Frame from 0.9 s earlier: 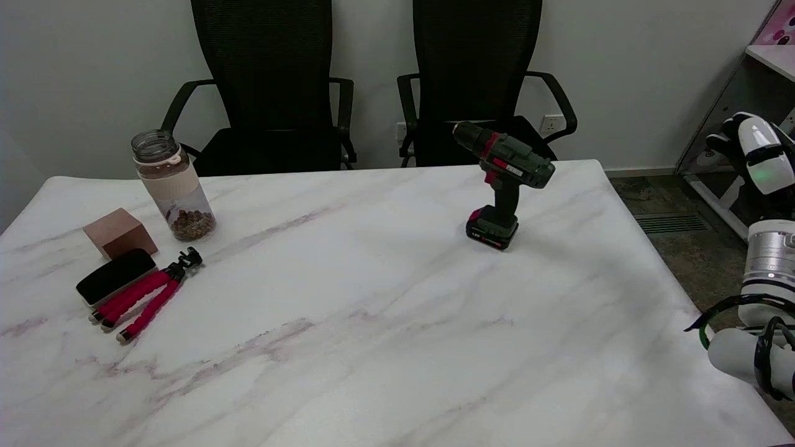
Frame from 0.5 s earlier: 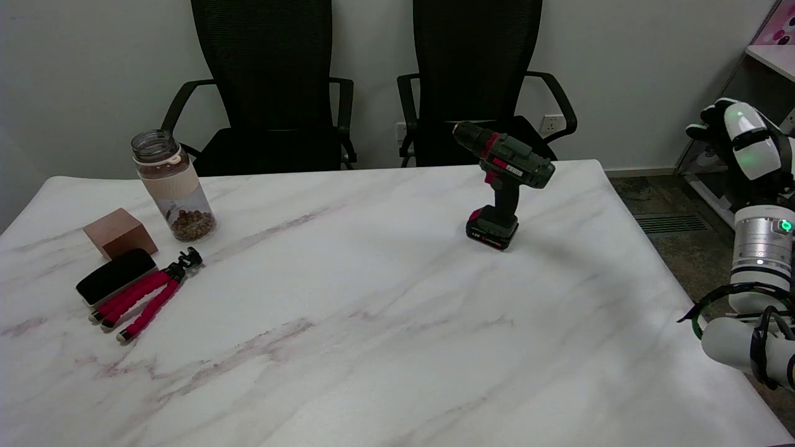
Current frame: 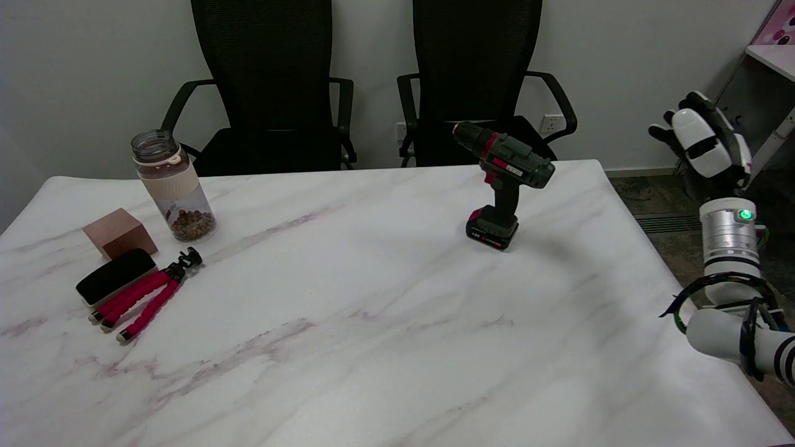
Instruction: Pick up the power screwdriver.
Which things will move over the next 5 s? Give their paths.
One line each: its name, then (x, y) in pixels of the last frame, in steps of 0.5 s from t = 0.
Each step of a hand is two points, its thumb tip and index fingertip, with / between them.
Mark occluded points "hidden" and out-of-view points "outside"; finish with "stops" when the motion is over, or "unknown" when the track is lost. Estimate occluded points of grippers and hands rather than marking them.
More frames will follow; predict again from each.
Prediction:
white and black robot hand: (670, 117)/(692, 96) (611, 139)/(629, 119) (578, 185)/(586, 138) (568, 230)/(570, 158) (558, 231)/(566, 164) (540, 222)/(551, 163) (514, 209)/(529, 159) (491, 197)/(512, 158) (476, 194)/(504, 158) (469, 184)/(500, 161) (471, 180)/(498, 164)

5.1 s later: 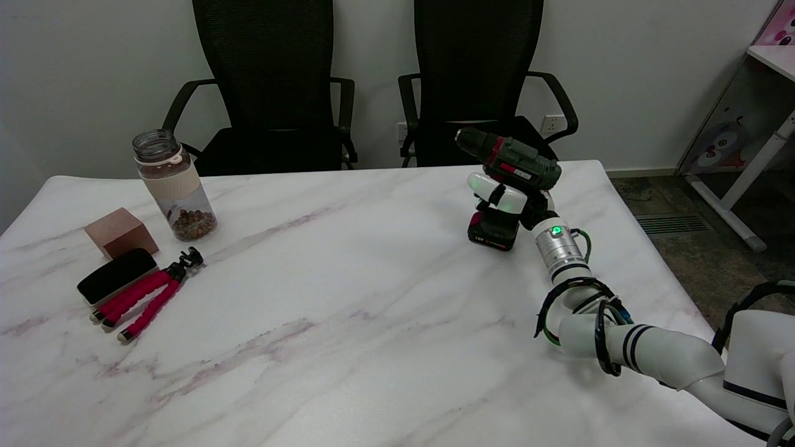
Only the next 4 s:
green and red power screwdriver: (507, 186) (506, 186) (505, 185) (505, 185) (506, 185) (506, 184) (506, 183) (500, 155) (497, 111)
white and black robot hand: (472, 180)/(498, 165) (474, 177)/(496, 167) (477, 173)/(494, 169) (480, 172)/(490, 171) (483, 171)/(486, 173) (482, 168)/(482, 172) (481, 163)/(483, 169) (474, 136)/(477, 146) (470, 94)/(474, 106)

